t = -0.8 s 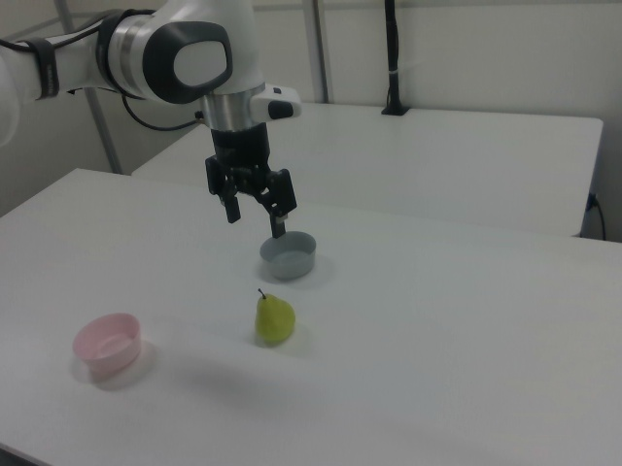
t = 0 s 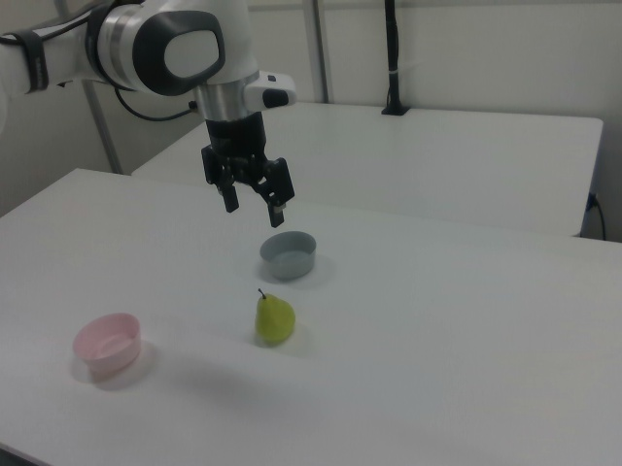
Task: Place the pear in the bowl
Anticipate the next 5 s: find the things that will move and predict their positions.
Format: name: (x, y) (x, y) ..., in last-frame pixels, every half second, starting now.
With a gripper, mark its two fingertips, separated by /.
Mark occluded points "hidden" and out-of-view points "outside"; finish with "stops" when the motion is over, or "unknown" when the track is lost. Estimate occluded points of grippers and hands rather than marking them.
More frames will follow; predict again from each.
green pear: (275, 319) (275, 319) (275, 319) (275, 319) (275, 319) (274, 318) (264, 284) (252, 242) (193, 228) (129, 250) (80, 281)
gripper: (278, 224)/(236, 211) (286, 246)/(246, 236) (287, 280)/(248, 273) (284, 295)/(245, 288) (289, 311)/(249, 305) (295, 324)/(258, 320) (294, 317)/(264, 313) (275, 252)/(243, 247) (232, 240)/(199, 238) (137, 237)/(102, 239) (104, 296)/(68, 301)

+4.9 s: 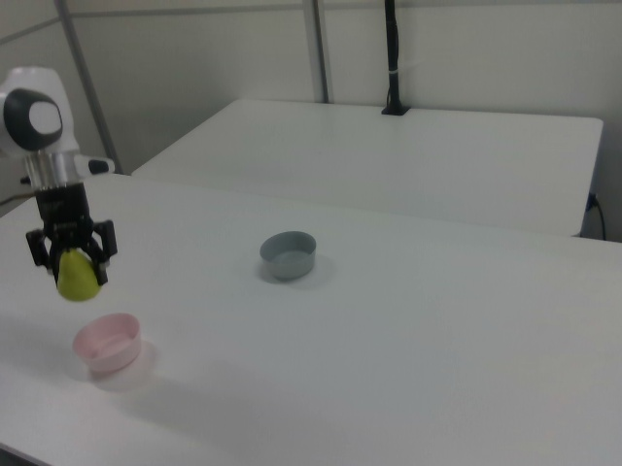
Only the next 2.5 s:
green pear: (78, 276) (89, 300) (100, 324) (107, 336) (110, 341) (110, 341)
gripper: (103, 283)/(66, 287) (116, 317)/(81, 322) (121, 330)/(86, 335) (129, 326)/(85, 334) (128, 303)/(84, 311) (155, 239)/(111, 242)

